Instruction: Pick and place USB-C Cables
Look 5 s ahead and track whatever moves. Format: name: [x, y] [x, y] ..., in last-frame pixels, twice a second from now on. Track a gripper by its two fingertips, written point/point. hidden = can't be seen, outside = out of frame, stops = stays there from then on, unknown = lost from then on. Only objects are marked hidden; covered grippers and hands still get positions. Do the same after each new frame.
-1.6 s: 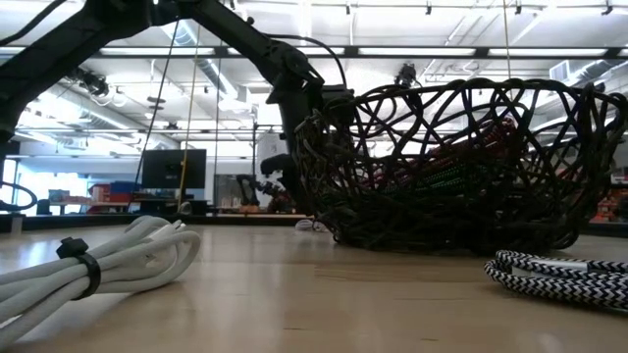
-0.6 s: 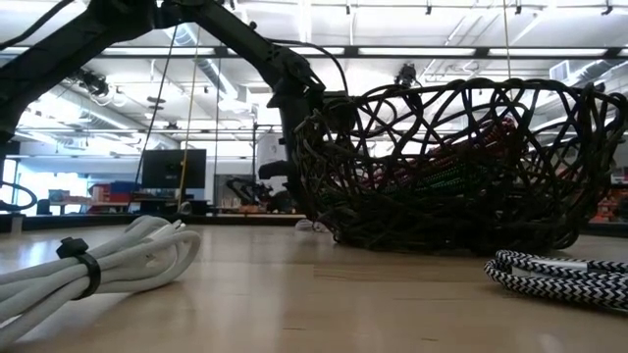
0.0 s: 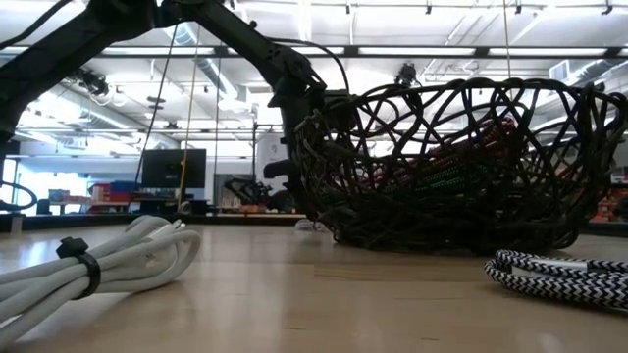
robot's left gripper: [320, 222]/[315, 223] [325, 219]/[314, 225] [332, 214]/[321, 219] [325, 214]/[315, 217] [297, 220]/[291, 219] [318, 216]/[312, 216] [326, 215]/[317, 217] [337, 212]/[326, 215] [335, 213]/[327, 215] [332, 213]/[332, 213] [332, 142]/[332, 142]

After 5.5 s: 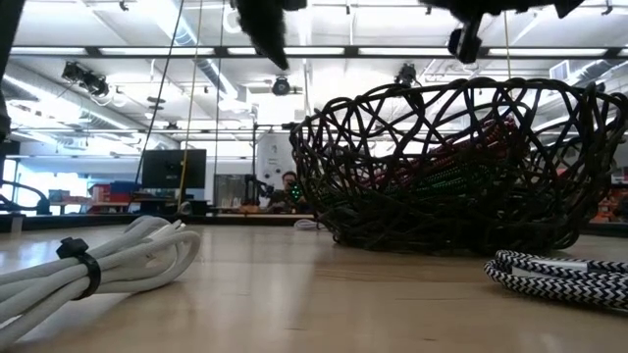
black-and-white braided cable: [569, 280] [569, 280] [569, 280] [569, 280] [569, 280] [568, 280] [565, 279] [562, 278] [572, 276] [542, 198] [486, 83]
robot's left gripper: [288, 69]/[288, 69] [261, 28]/[261, 28] stops
robot's right gripper: outside outside outside outside outside outside outside outside outside outside [468, 7]/[469, 10]

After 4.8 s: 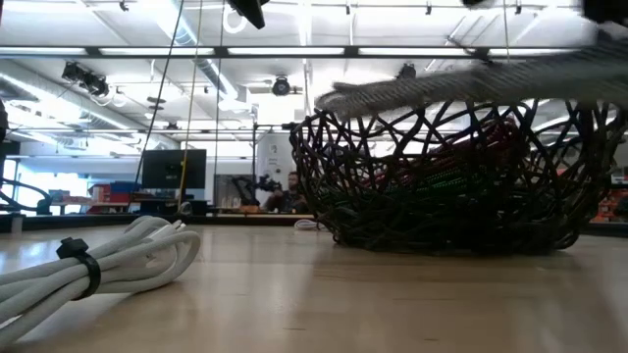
black-and-white braided cable: [486, 83] hidden [485, 118] [469, 165] [461, 173] hidden hidden hidden hidden hidden hidden
robot's left gripper: [262, 27]/[262, 27] [261, 28]/[261, 28] [265, 27]/[265, 26] [270, 41]/[270, 41] [269, 47]/[269, 47] [284, 46]/[284, 45] [290, 91]/[290, 90] [295, 148]/[292, 146] [318, 159]/[313, 159] [320, 181]/[312, 181] [328, 197]/[320, 196]
robot's right gripper: outside outside [492, 89]/[492, 89] [501, 184]/[500, 184] [462, 163]/[459, 167] [437, 77]/[435, 80] outside outside outside outside outside

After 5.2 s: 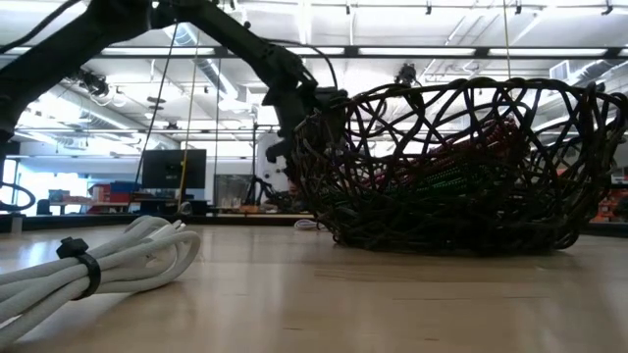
dark woven basket: [459, 167] [459, 167] [459, 167] [459, 167] [464, 165] [471, 163] [476, 161] stops
robot's left gripper: [323, 206]/[317, 205] [326, 212]/[320, 213] [325, 212]/[318, 213] [329, 209]/[324, 207] [328, 206]/[323, 204] [367, 170]/[364, 163] [323, 202]/[322, 199] [323, 216]/[318, 216] [339, 213]/[334, 215] stops

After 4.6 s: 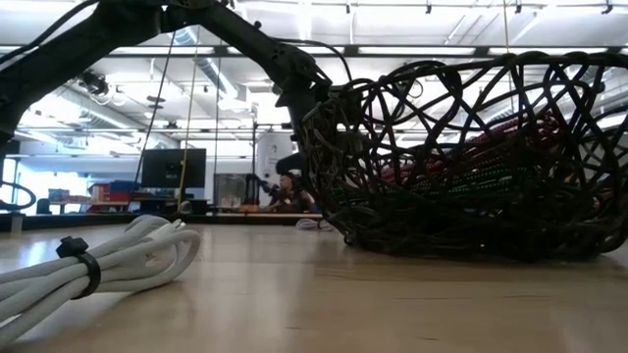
white coiled cable: [319, 225] [319, 226] [321, 226] [327, 226] [335, 226] [335, 226] [334, 226] [334, 225] [329, 224] [317, 223] [312, 223]
robot's left gripper: [337, 214]/[332, 215] [337, 214]/[332, 215] [336, 214]/[336, 214] [341, 213]/[333, 216] [342, 194]/[333, 193] [322, 218]/[314, 218] [333, 217]/[334, 218] [344, 213]/[348, 214] [339, 221]/[342, 221] [327, 230]/[328, 230] [314, 208]/[315, 208]

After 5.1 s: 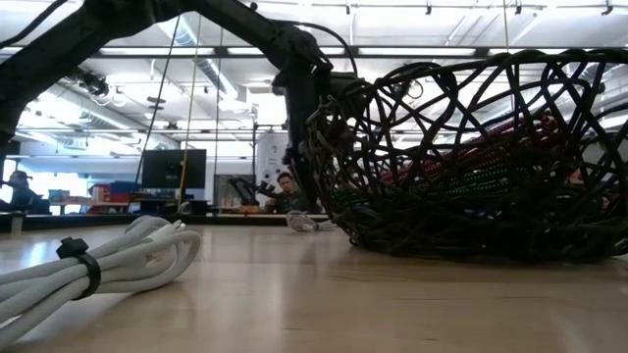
white coiled cable: [312, 223] [312, 223] [312, 223] [314, 223] [320, 188] [328, 145] [336, 102] [401, 41] [441, 90] [447, 106] [447, 111]
robot's left gripper: [313, 207]/[314, 207] [300, 207]/[304, 208] [292, 213]/[298, 215] [295, 232]/[299, 234] [300, 232]/[301, 232] [300, 196]/[301, 196] [323, 119]/[323, 118] [386, 66]/[385, 65] [409, 126]/[408, 125] [429, 129]/[428, 128] [431, 133]/[424, 127]

